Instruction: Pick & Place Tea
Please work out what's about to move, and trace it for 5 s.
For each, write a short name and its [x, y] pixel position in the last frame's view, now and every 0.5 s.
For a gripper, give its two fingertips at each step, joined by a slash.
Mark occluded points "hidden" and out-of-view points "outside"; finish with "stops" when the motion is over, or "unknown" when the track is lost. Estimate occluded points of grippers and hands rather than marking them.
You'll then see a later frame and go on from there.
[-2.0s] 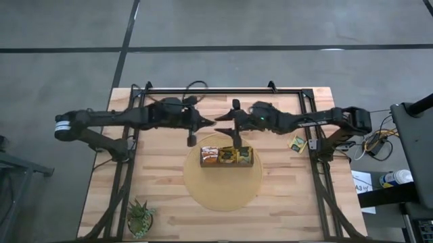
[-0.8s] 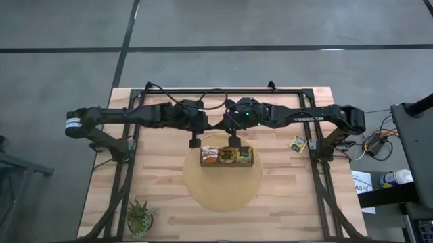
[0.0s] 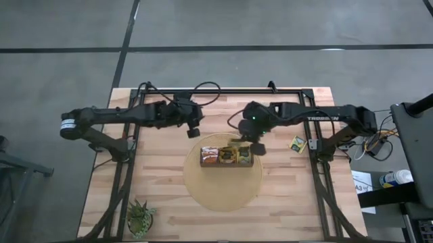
yellow-green tea packet: [234, 144] [241, 151] [243, 154] stops
yellow-green tea packet: hidden [267, 113] [267, 113] [267, 113] [267, 113] [267, 113] [267, 113] [267, 113] hidden [232, 107] [229, 109]
robot's left gripper: [202, 108]/[204, 116] [204, 110]/[206, 117] [205, 109]/[208, 117] [205, 109]/[207, 117] [204, 119]/[206, 126] [207, 120]/[209, 128] [206, 122]/[208, 130] [206, 122]/[208, 129] [213, 117]/[215, 124] [217, 115]/[218, 123] [219, 111]/[220, 119]
robot's right gripper: [240, 141]/[240, 141] [249, 155]/[249, 155] [250, 157]/[250, 157] [252, 157]/[251, 151] [262, 127]/[265, 121] [268, 110]/[274, 106] [262, 113]/[267, 110] [264, 112]/[265, 112] [249, 107]/[249, 107] [231, 107]/[231, 107] [229, 109]/[229, 109]

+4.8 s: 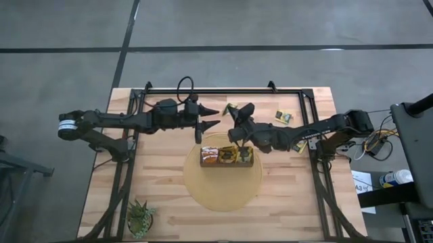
yellow-green tea packet: [229, 109] [229, 109] [229, 109] [229, 109] [227, 108] [222, 114] [215, 117] [218, 121] [217, 119] [210, 114] [209, 114]
robot's left gripper: [218, 113]/[220, 121] [217, 107]/[220, 114] [220, 107]/[222, 114] [225, 110]/[226, 112] [223, 109]/[223, 110] [222, 119]/[222, 120] [214, 120]/[214, 121] [215, 123]/[215, 124] [216, 121]/[216, 122] [203, 114]/[203, 115] [206, 117]/[206, 118]
robot's right gripper: [230, 108]/[230, 108] [229, 109]/[229, 109] [228, 108]/[228, 108] [228, 109]/[228, 109] [231, 109]/[235, 103] [235, 122]/[235, 109] [233, 121]/[231, 110] [225, 124]/[221, 114] [223, 121]/[223, 121] [239, 118]/[239, 118] [231, 122]/[230, 117]

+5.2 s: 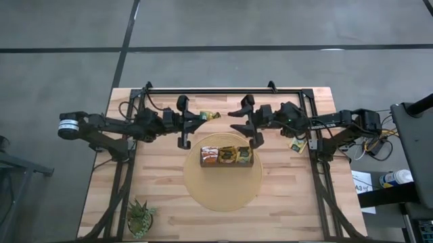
yellow-green tea packet: [210, 115] [219, 117] [226, 119] [226, 117] [229, 125] [236, 139] hidden hidden hidden [245, 155] [245, 156]
robot's left gripper: [206, 117]/[206, 118] [215, 119]/[215, 120] [223, 121]/[222, 122] [224, 117]/[224, 120] [222, 114]/[222, 122] [206, 108]/[208, 116] [205, 110]/[207, 117] [205, 110]/[207, 117] [205, 110]/[207, 118] [205, 115]/[206, 122] [204, 116]/[205, 123]
robot's right gripper: [230, 124]/[229, 115] [230, 123]/[228, 110] [230, 123]/[228, 114] [229, 119]/[229, 119] [233, 120]/[233, 120] [244, 144]/[244, 144] [247, 155]/[247, 155] [247, 161]/[247, 161] [249, 161]/[248, 157] [266, 154]/[266, 144] [292, 148]/[297, 141]

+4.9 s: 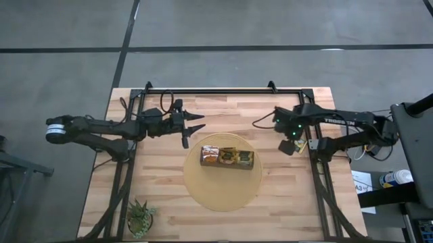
yellow-green tea packet: [298, 144] [298, 144] [298, 144] [298, 144] [281, 143] [262, 143] [246, 146] [237, 152] [234, 151] stops
robot's left gripper: [204, 117]/[205, 124] [204, 116]/[205, 123] [204, 118]/[206, 125] [204, 118]/[205, 125] [204, 118]/[205, 125] [204, 117]/[205, 125] [204, 132]/[202, 139] [215, 139]/[212, 145] [227, 144]/[223, 149] [232, 145]/[227, 150] [229, 148]/[228, 149]
robot's right gripper: [285, 149]/[289, 141] [295, 149]/[301, 142] [294, 152]/[301, 147] [297, 151]/[301, 148] [297, 146]/[297, 146] [262, 133]/[262, 133] [249, 154]/[249, 154] [239, 160]/[239, 160] [237, 159]/[237, 159] stops

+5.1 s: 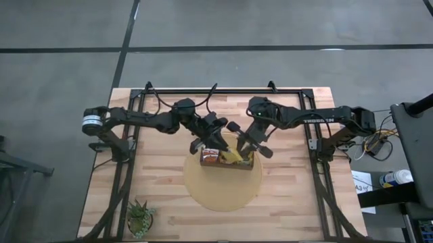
yellow-green tea packet: [232, 153] [232, 149] [231, 130] [231, 111] [231, 110] [231, 114] [231, 117] [231, 119] [240, 137] [244, 157] hidden
robot's left gripper: [228, 149]/[228, 150] [227, 142]/[226, 142] [228, 111]/[228, 112] [225, 103]/[225, 103] [224, 103]/[224, 103] [225, 109]/[225, 109] [225, 112]/[225, 112] [225, 115]/[224, 117] [225, 116]/[222, 124] [208, 108]/[210, 116] [193, 111]/[195, 120]
robot's right gripper: [236, 159]/[235, 158] [245, 158]/[236, 147] [252, 116]/[250, 109] [253, 112]/[254, 106] [244, 116]/[244, 110] [239, 119]/[239, 113] [237, 118]/[237, 118] [237, 119]/[237, 119] [248, 131]/[248, 131] [252, 166]/[252, 166] [248, 163]/[248, 163]

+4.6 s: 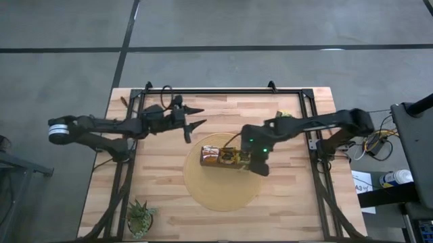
robot's left gripper: [204, 110]/[207, 119] [192, 111]/[194, 120] [191, 111]/[193, 120] [191, 111]/[193, 120] [191, 111]/[193, 120] [191, 111]/[193, 120] [191, 111]/[193, 121] [191, 111]/[193, 121] [191, 111]/[193, 121] [190, 111]/[192, 120] [187, 112]/[190, 121]
robot's right gripper: [251, 169]/[251, 169] [247, 161]/[247, 161] [249, 160]/[249, 160] [245, 162]/[245, 162] [244, 162]/[244, 161] [246, 162]/[247, 155] [265, 129]/[269, 123] [281, 118]/[288, 116] [282, 117]/[289, 116] [280, 115]/[288, 114] [283, 119]/[291, 117]

